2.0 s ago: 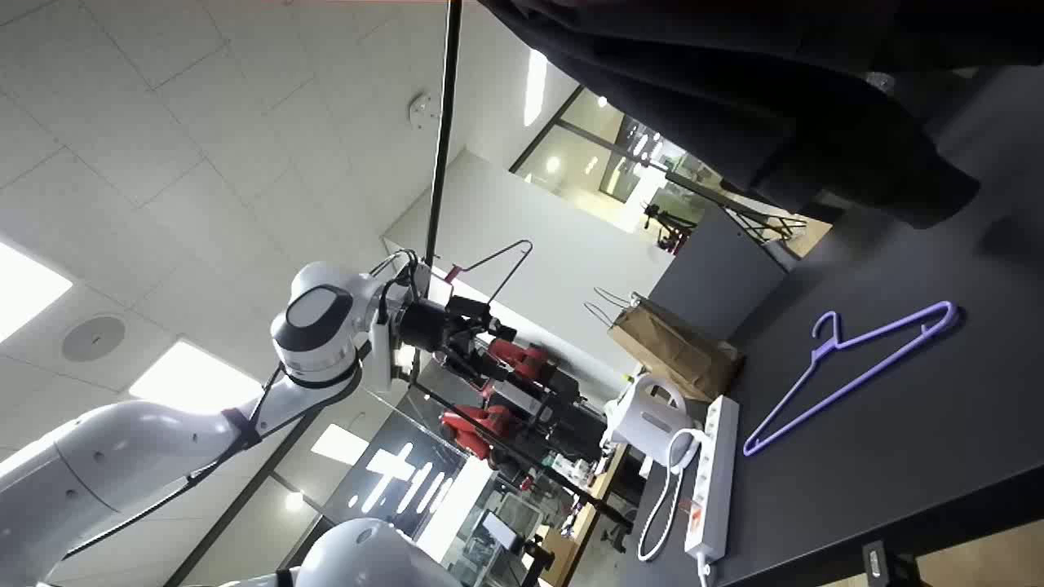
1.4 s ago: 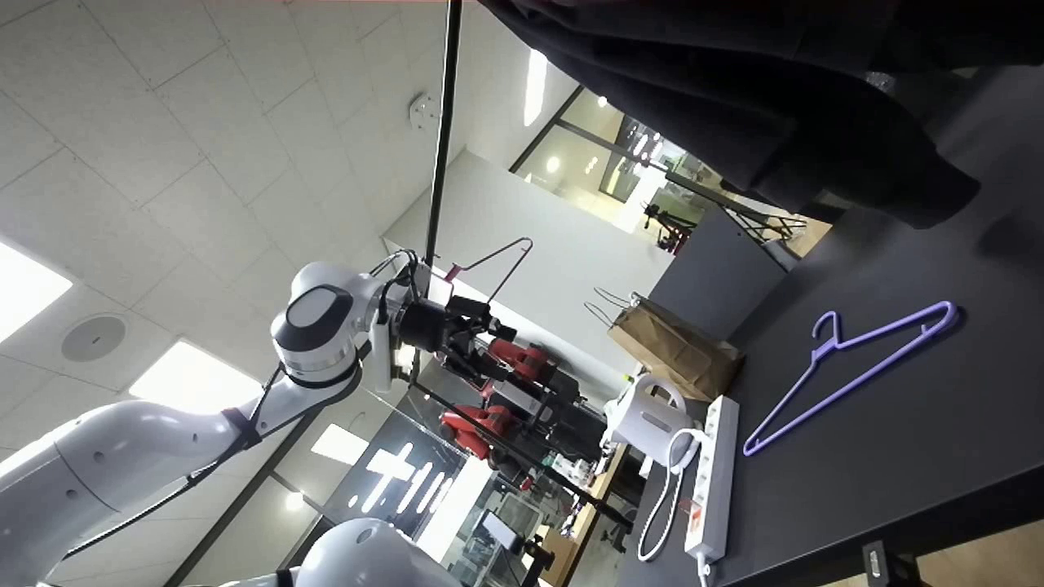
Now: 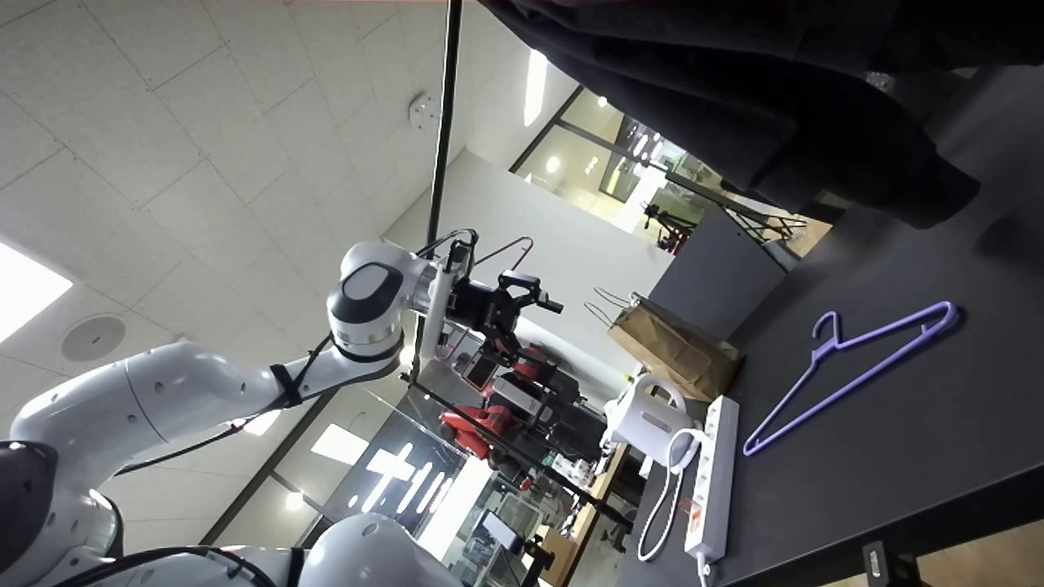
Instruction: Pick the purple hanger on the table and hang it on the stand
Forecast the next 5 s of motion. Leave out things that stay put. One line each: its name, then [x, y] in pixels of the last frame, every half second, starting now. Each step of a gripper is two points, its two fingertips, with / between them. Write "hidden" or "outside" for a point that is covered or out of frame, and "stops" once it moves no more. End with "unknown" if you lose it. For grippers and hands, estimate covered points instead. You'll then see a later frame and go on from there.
purple plastic hanger: [848, 369] [848, 369] [848, 369] [848, 369] [848, 369] [848, 369] [848, 369] [847, 366] [842, 360] [838, 353] [802, 335]
gripper: [561, 310]/[545, 357] [565, 307]/[549, 354] [635, 277]/[619, 321] [717, 290]/[696, 323] [738, 324]/[712, 352] [749, 336]/[723, 357] [799, 385]/[770, 382] [814, 392]/[786, 384] [802, 394]/[790, 396] [802, 402]/[797, 404] [779, 382]/[774, 386]

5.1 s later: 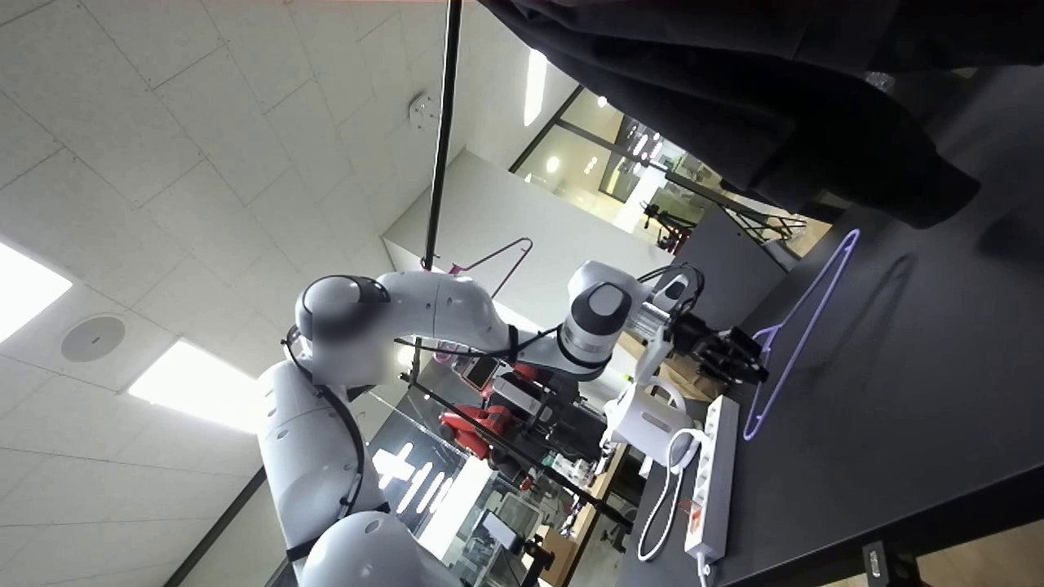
purple plastic hanger: [796, 333] [738, 314] [697, 330] [694, 337] [695, 338] [670, 312] [637, 277] [612, 256] [590, 241] [569, 227] [560, 219]
gripper: [771, 378]/[765, 382] [715, 355]/[708, 358] [670, 363]/[663, 365] [671, 370]/[662, 372] [671, 369]/[663, 371] [665, 360]/[657, 363] [622, 308]/[615, 311] [590, 276]/[583, 280] [556, 257]/[550, 261] stops

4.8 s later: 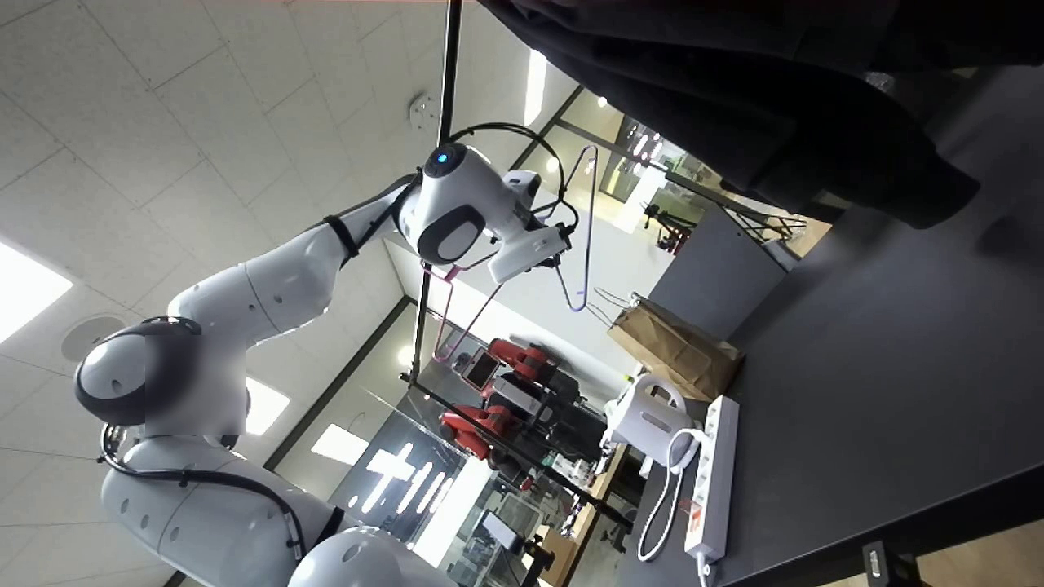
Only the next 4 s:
purple plastic hanger: [569, 227] [545, 207] [498, 189] [487, 193] [476, 197] [490, 217] [491, 233] [486, 248] [481, 263]
gripper: [561, 263]/[555, 267] [539, 247]/[532, 250] [493, 229]/[487, 233] [469, 233]/[463, 237] [468, 236]/[461, 239] [484, 254]/[478, 258] [493, 254]/[480, 262] [506, 234]/[474, 255] [519, 197]/[488, 230]

